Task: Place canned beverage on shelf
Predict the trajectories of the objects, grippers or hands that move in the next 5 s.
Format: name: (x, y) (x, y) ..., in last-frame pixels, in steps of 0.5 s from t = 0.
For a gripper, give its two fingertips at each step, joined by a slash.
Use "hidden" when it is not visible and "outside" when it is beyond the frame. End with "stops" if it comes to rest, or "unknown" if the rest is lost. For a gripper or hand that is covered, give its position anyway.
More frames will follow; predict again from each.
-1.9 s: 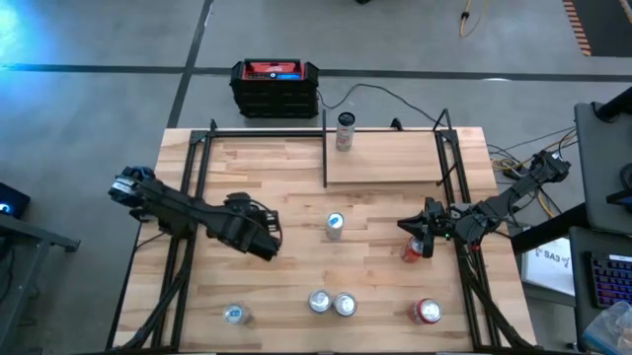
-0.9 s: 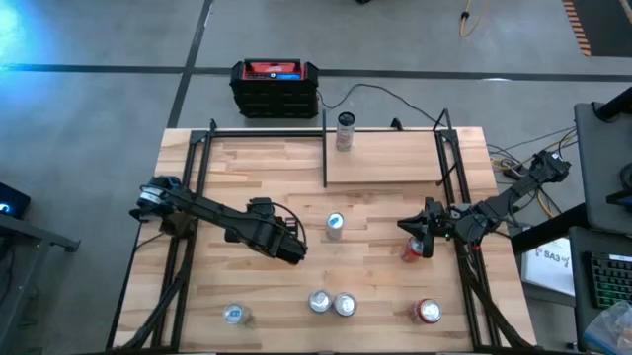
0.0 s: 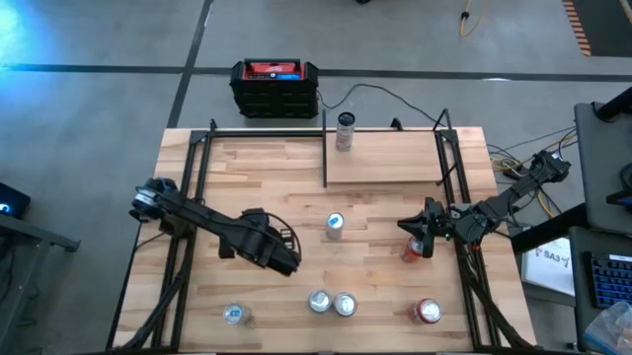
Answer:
tall silver can with black lid: hidden hidden (265, 230) (265, 230) (265, 230) (272, 224) (285, 214) (290, 204) stops
robot's left gripper: (260, 239)/(265, 238) (253, 235)/(270, 234) (248, 222)/(272, 221) (249, 222)/(270, 220) (254, 225)/(275, 221) (260, 223)/(276, 221) (274, 212)/(289, 211) (279, 199)/(296, 200) (283, 196)/(298, 201) (280, 198)/(299, 203) (277, 195)/(303, 200)

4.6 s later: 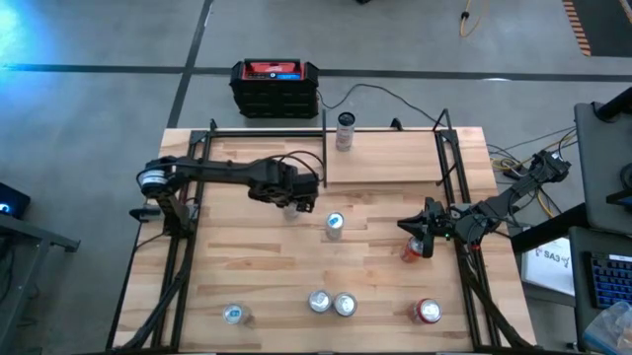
robot's left gripper: (279, 197)/(300, 202) (277, 195)/(302, 200) (268, 195)/(295, 201) (253, 227)/(280, 230) (217, 292)/(249, 287) (218, 323)/(248, 310) (224, 323)/(249, 309) (236, 314)/(250, 305) (247, 286)/(263, 281) (276, 250)/(292, 251) (293, 227)/(308, 230)

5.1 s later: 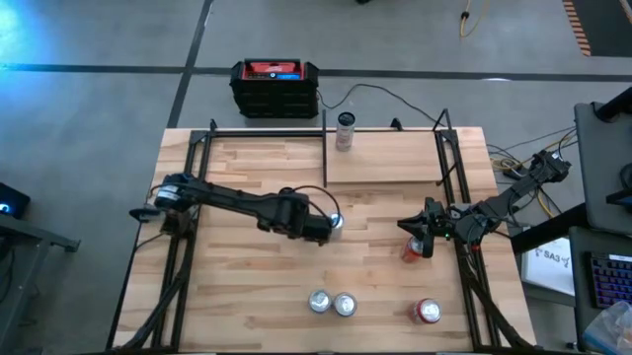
robot's left gripper: (294, 225)/(308, 228) (292, 222)/(306, 227) (291, 222)/(305, 228) (291, 225)/(305, 232) (287, 226)/(309, 234) (287, 228)/(314, 235) (285, 218)/(313, 225) (271, 198)/(298, 208) (258, 174)/(278, 184) (264, 151)/(276, 163) (263, 140)/(275, 155)

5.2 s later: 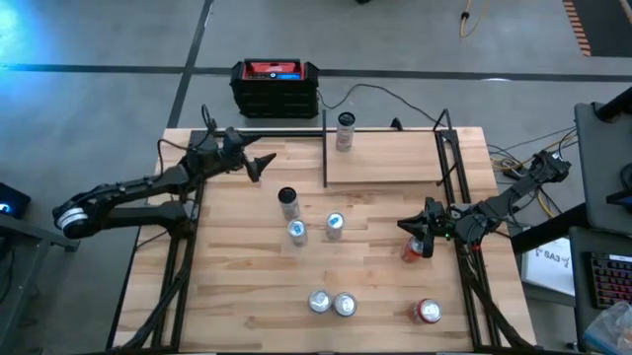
robot's left gripper: (264, 134)/(276, 152) (242, 147)/(255, 164) (238, 162)/(251, 176) (231, 154)/(245, 173) stops
robot's right gripper: (397, 225)/(397, 223) (397, 225)/(397, 223) (397, 225)/(397, 223) (397, 225)/(397, 223) (397, 225)/(397, 223) (396, 225)/(396, 223) (396, 223)/(396, 222) (412, 203)/(413, 202) (420, 227)/(421, 226) (413, 234)/(414, 233) (413, 234)/(415, 234)

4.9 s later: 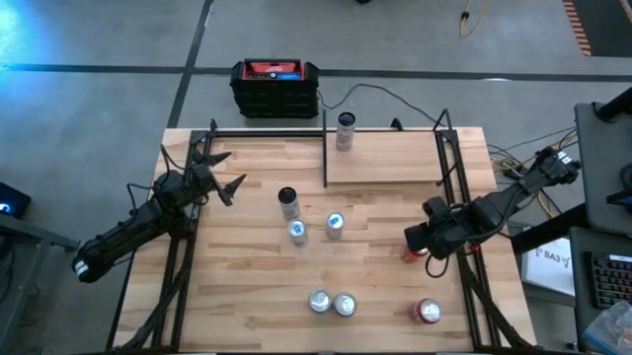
robot's right gripper: (413, 234)/(415, 233) (415, 239)/(417, 239) (416, 238)/(418, 238) (413, 243)/(420, 240) (413, 251)/(428, 243) (410, 250)/(428, 239) (409, 251)/(426, 236) (409, 253)/(425, 236) (410, 249)/(426, 239) (414, 241)/(435, 241) (416, 238)/(437, 246)

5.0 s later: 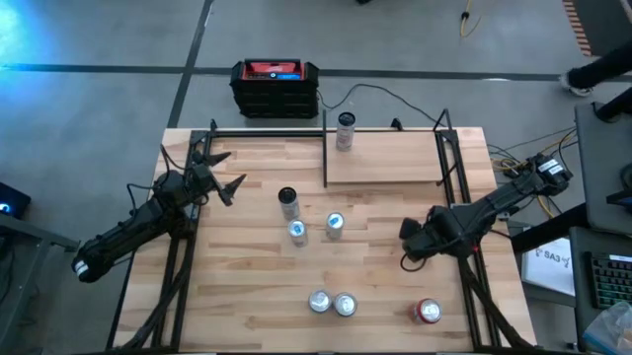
robot's right gripper: (416, 238)/(437, 246) (415, 232)/(435, 242) (408, 228)/(430, 237) (401, 230)/(426, 236) (403, 233)/(430, 234) (409, 237)/(435, 235) (407, 236)/(431, 233) (404, 231)/(428, 229) (404, 229)/(426, 227) (405, 230)/(423, 229) (406, 220)/(425, 220)

